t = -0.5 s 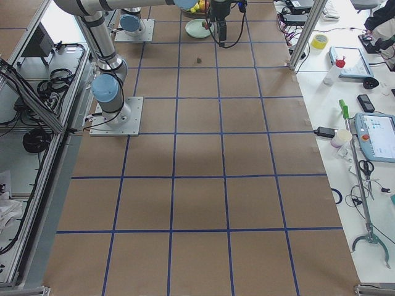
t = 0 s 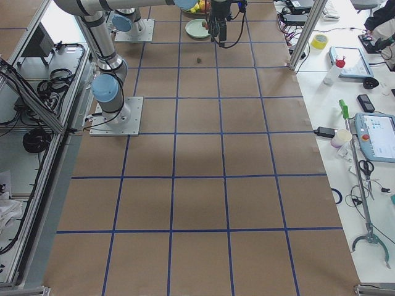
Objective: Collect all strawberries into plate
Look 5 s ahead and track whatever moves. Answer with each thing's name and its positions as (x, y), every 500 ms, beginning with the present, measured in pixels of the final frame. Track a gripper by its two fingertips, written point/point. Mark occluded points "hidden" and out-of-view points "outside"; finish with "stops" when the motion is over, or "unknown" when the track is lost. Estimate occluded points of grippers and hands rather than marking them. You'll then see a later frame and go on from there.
small dark red strawberry: (199, 60) (199, 60) (199, 60) (205, 51) (209, 42) (206, 29) stops
robot's left gripper: (210, 35)/(213, 42) (202, 50)/(206, 57) (199, 56)/(202, 62) (200, 58)/(202, 60) (210, 41)/(211, 44) (208, 27)/(209, 31) (204, 25)/(205, 30) (211, 15)/(213, 23) (215, 6)/(216, 14) outside/(213, 0) outside

